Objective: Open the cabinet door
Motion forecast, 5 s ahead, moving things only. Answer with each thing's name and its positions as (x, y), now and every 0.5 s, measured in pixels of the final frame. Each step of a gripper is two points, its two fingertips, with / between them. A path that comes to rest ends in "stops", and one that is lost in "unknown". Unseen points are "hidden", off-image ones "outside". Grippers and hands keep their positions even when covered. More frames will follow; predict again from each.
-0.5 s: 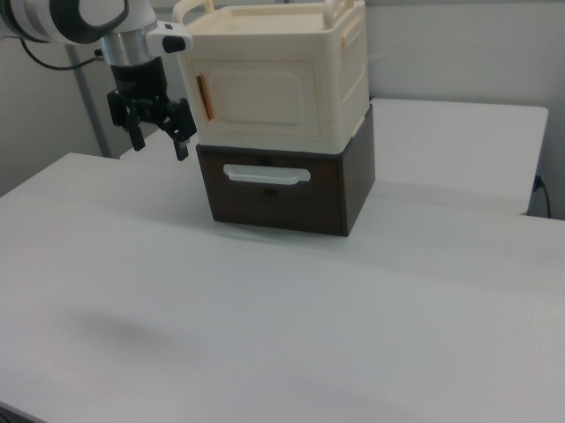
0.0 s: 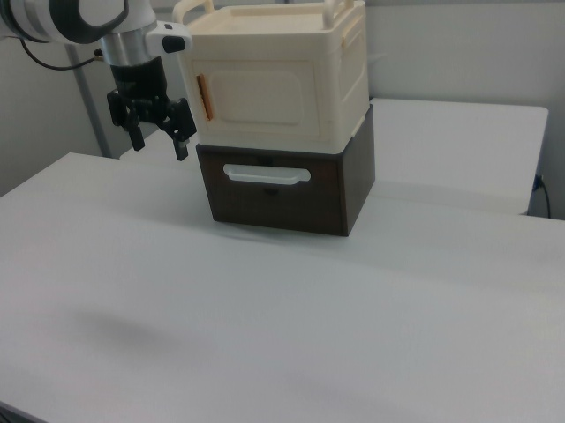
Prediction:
gripper: (182, 158)/(143, 149) (184, 156)/(141, 151) (200, 124)/(157, 124) (197, 92)/(176, 89) (205, 83)/(184, 81) (208, 81)/(188, 79) (207, 80)/(192, 79) (204, 80)/(199, 80) (200, 86)/(195, 85) (196, 91)/(191, 90) (198, 114)/(188, 112)

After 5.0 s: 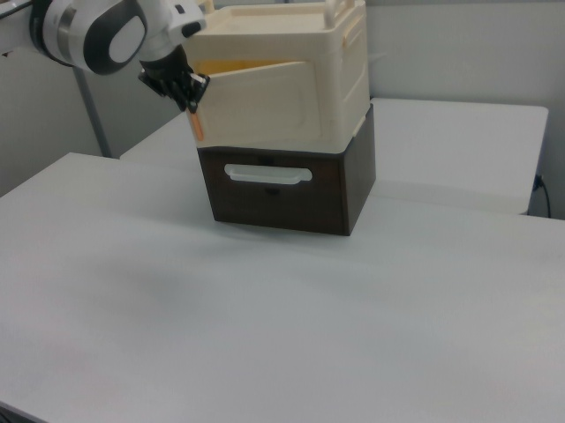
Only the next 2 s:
cream cabinet door with orange handle: (254, 107) (268, 115) (281, 123) (291, 127) (298, 128)
gripper: (196, 111)/(187, 109) (229, 140)/(202, 134) (272, 151)/(227, 141) (272, 144)/(223, 134) (197, 138)/(154, 128)

